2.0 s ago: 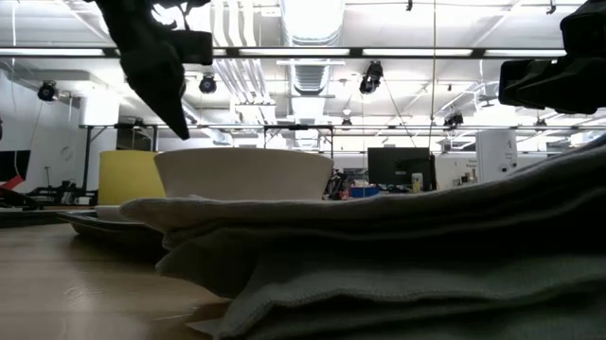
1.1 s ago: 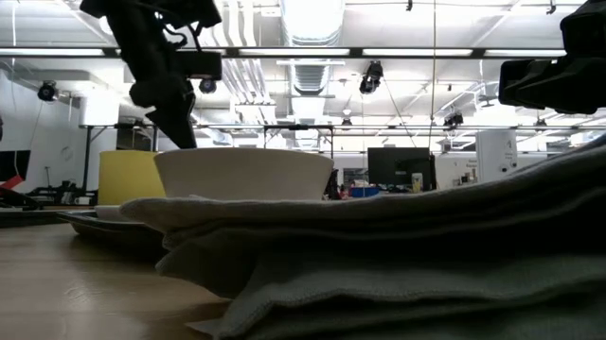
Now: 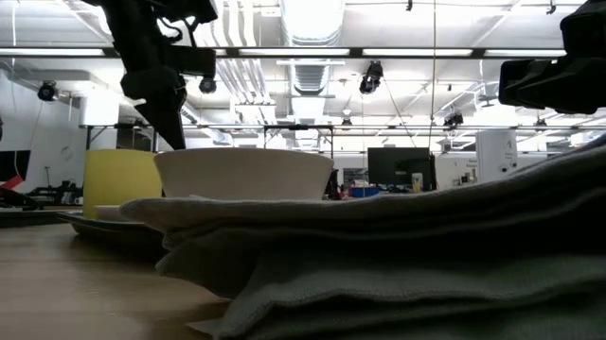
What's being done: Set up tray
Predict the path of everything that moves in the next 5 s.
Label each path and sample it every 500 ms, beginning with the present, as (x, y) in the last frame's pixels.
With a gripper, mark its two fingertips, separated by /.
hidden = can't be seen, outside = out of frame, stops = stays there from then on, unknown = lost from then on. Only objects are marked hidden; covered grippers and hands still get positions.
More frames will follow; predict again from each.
robot's left gripper: (181, 146)/(180, 147) (204, 102)/(197, 101) (182, 88)/(168, 83) outside outside (107, 1)/outside (117, 41)/(104, 36) (126, 58)/(114, 55) (125, 65)/(114, 62) (125, 69)/(113, 67) (125, 70)/(113, 67)
robot's right gripper: (515, 97)/(506, 97) (515, 97)/(506, 97) (515, 97)/(506, 97) (515, 97)/(506, 97) (515, 97)/(506, 97) (515, 97)/(506, 97) (515, 97)/(506, 97) (510, 81)/(501, 81) (505, 48)/(497, 51) (504, 48)/(496, 50) outside

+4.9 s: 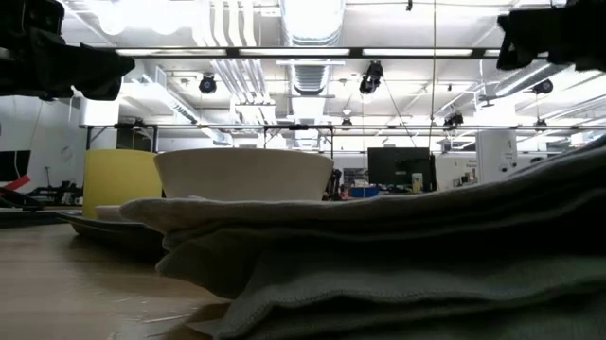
robot's right gripper: (505, 17)/(497, 21) outside outside outside outside outside outside outside outside outside outside

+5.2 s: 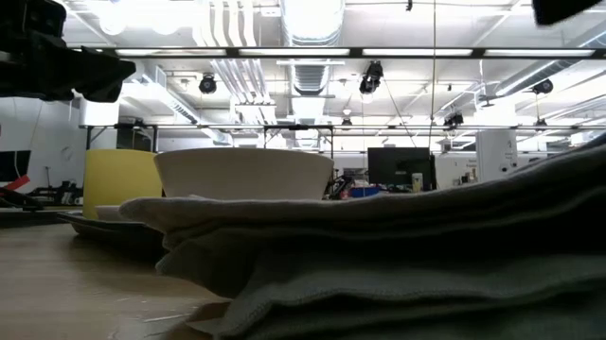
grey folded napkin: (407, 260) (407, 260) (410, 249) (412, 238) (415, 224) (416, 199) (423, 175) (434, 158) (451, 171) (461, 181) (446, 182)
robot's right gripper: outside/(542, 23) outside/(555, 90) outside/(530, 151) (602, 228)/(467, 157) (521, 202)/(480, 180) (468, 140)/(467, 140) (423, 42)/(423, 42) (395, 35)/(395, 35) (386, 61)/(386, 61) (429, 110)/(429, 110) (408, 132)/(408, 132)

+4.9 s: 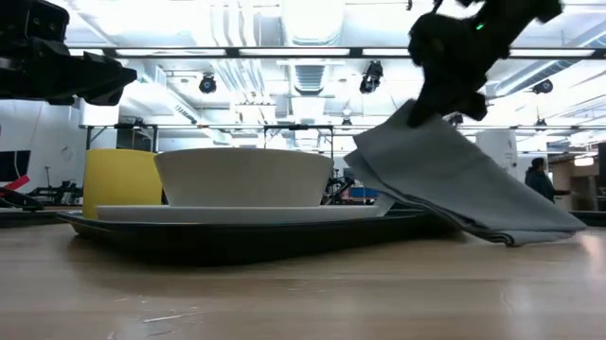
grey folded napkin: (452, 181) (424, 186) (389, 192) (357, 199) (346, 203) (344, 204) (344, 207) (345, 210) (345, 214) stops
robot's right gripper: (412, 127)/(412, 127) (391, 143)/(391, 143) (365, 171)/(365, 171) (332, 183)/(332, 183) (335, 190)/(335, 191) (329, 186)/(331, 188) (327, 182)/(332, 185) (370, 193)/(376, 196) (395, 199)/(401, 198) (426, 211)/(431, 209) (448, 213)/(452, 211)

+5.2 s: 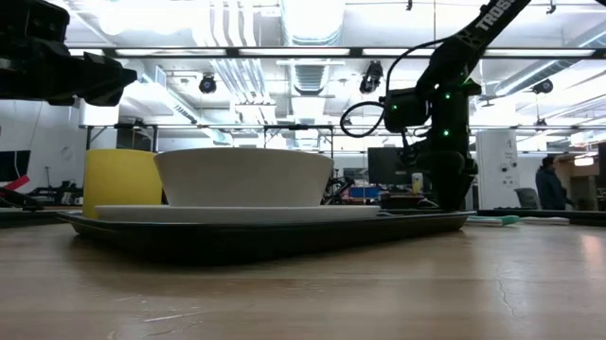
light grey utensil: (467, 220) (467, 220) (467, 220) (467, 220) (430, 196) (414, 182) (405, 186) (397, 198) (392, 206) (392, 210) (393, 215)
robot's right gripper: (449, 218)/(454, 216) (456, 222)/(459, 220) (463, 227)/(466, 225) (463, 225)/(463, 225) (424, 199)/(425, 199) (410, 181)/(412, 181) (406, 190)/(407, 190) (399, 200)/(400, 200) (391, 209)/(393, 209) (393, 220)/(394, 220) (393, 225)/(395, 225)

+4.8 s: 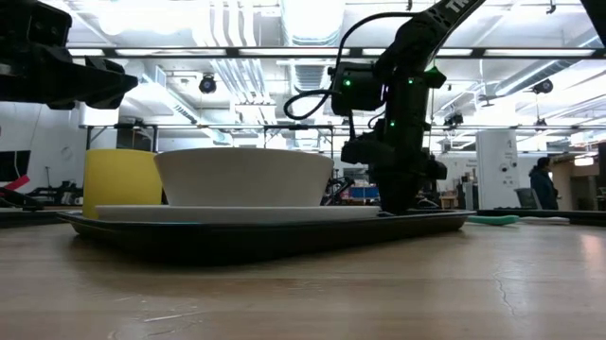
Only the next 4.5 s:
robot's right gripper: (393, 227)/(395, 227) (392, 224)/(395, 224) (392, 220)/(394, 220) (390, 215)/(393, 215) (391, 216)/(393, 216) (388, 216)/(395, 215) (386, 193)/(392, 194) (398, 172)/(402, 173) (434, 180)/(438, 180) (446, 186)/(450, 185)

